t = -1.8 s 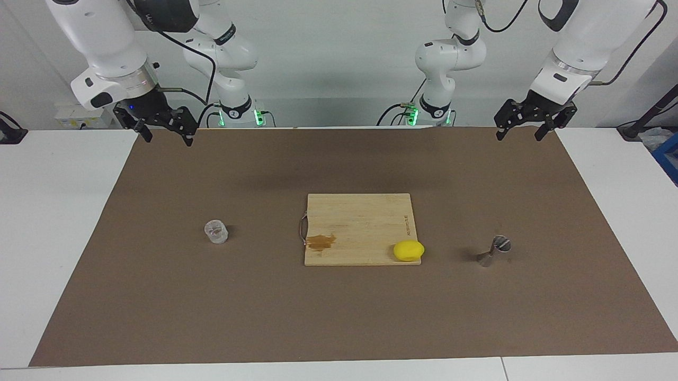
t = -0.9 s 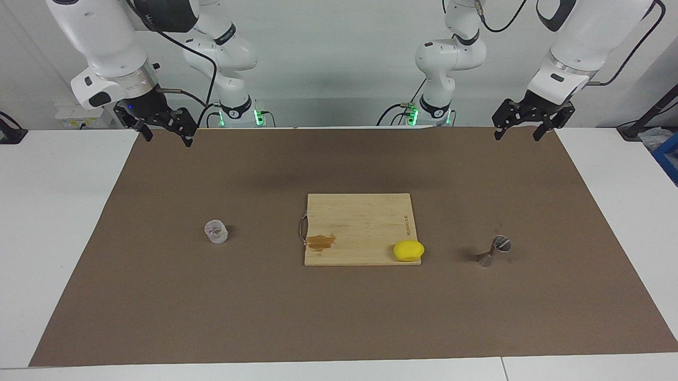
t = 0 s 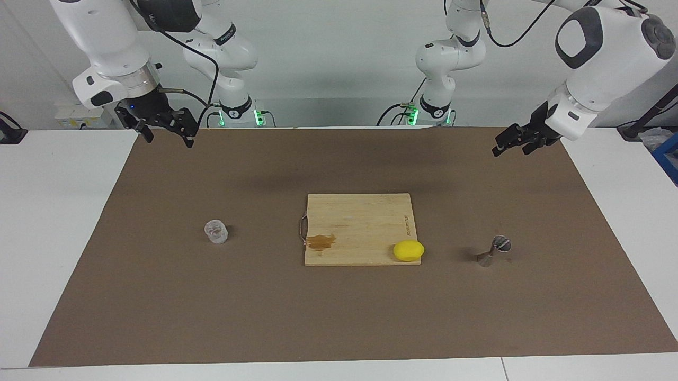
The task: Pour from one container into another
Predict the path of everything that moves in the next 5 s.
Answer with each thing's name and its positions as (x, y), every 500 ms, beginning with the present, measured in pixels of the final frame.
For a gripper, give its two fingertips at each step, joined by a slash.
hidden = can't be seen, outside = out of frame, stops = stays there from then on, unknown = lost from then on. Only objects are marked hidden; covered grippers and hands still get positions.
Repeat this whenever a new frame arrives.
metal jigger: (495, 251) (495, 251) (495, 251) (495, 251) (495, 251) (495, 251) (495, 251) (495, 251) (494, 251) (475, 246) (430, 233)
robot's left gripper: (498, 170)/(516, 160) (510, 207)/(500, 183) (525, 229)/(499, 205) (525, 246)/(498, 223) (519, 252)/(492, 230) (517, 253)/(493, 233) (514, 252)/(495, 237) (513, 252)/(495, 237) (510, 252)/(495, 240) (498, 247)/(484, 234) (443, 234)/(433, 218)

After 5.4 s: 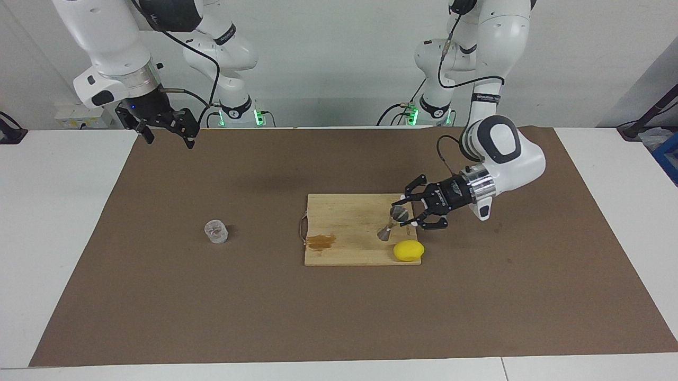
metal jigger: (392, 223) (342, 222) (327, 225) stops
robot's left gripper: (391, 225)/(384, 208) (341, 223)/(334, 207) (331, 231)/(324, 216) (333, 233)/(326, 218) (337, 237)/(326, 216) (343, 238)/(329, 209) (364, 219)/(348, 191) (426, 228)/(416, 207) (482, 210)/(488, 192) (497, 183)/(527, 179) (501, 147)/(537, 146)
robot's right gripper: (153, 141)/(190, 146) (153, 141)/(190, 146) (153, 141)/(190, 146) (153, 141)/(190, 146) (153, 141)/(190, 146) (153, 141)/(190, 146) (152, 141)/(189, 146) (154, 151)/(187, 160) (175, 172)/(191, 191) (190, 196)/(194, 219) (198, 214)/(194, 238)

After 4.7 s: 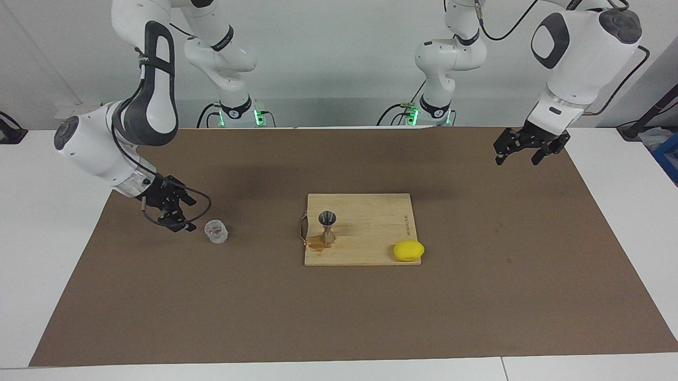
small clear glass: (216, 231) (216, 231) (216, 231) (216, 231) (218, 232) (233, 232) (262, 230) (282, 229) (304, 224) stops
robot's left gripper: (501, 166)/(534, 164) (500, 145)/(536, 145) (502, 135)/(539, 135) stops
robot's right gripper: (193, 205)/(194, 228) (198, 217)/(193, 241) (204, 222)/(198, 247) (216, 224)/(210, 248) (220, 230)/(217, 243) (233, 228)/(230, 243) (264, 228)/(260, 243) (287, 225)/(284, 241) (304, 222)/(304, 236) stops

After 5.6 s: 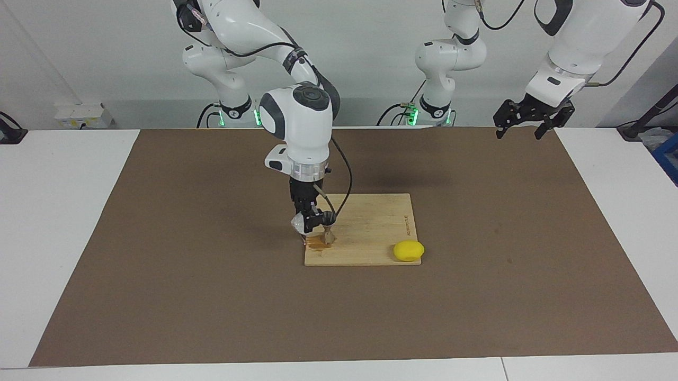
small clear glass: (304, 222) (307, 220) (307, 220) (306, 220) (307, 219) (309, 217) (307, 218) (300, 221) (293, 225) (253, 233) (236, 234)
robot's right gripper: (300, 219)/(307, 231) (303, 218)/(311, 230) (302, 218)/(313, 229) (301, 219)/(312, 230) (302, 218)/(313, 229) (305, 217)/(316, 227) (304, 217)/(315, 228) (304, 216)/(314, 228) (286, 223)/(291, 237) (249, 231)/(249, 246) (227, 231)/(226, 246)

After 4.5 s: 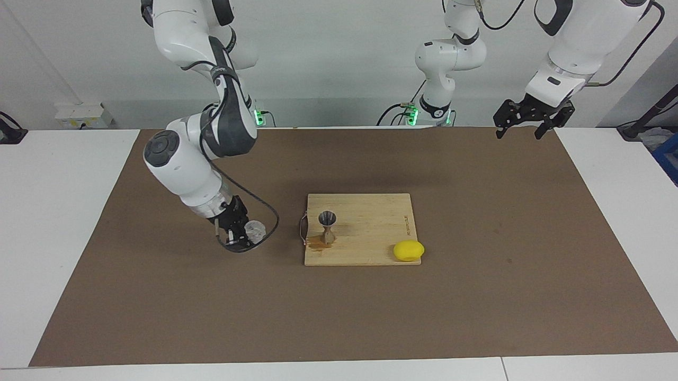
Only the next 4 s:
small clear glass: (253, 233) (237, 234) (216, 233) (223, 227) stops
robot's right gripper: (250, 231)/(251, 246) (228, 231)/(226, 246) (218, 228)/(216, 243) (225, 223)/(223, 238) (219, 212)/(216, 236) (209, 195)/(222, 213) (222, 192)/(247, 203) (204, 175)/(234, 183) (161, 144)/(195, 152)

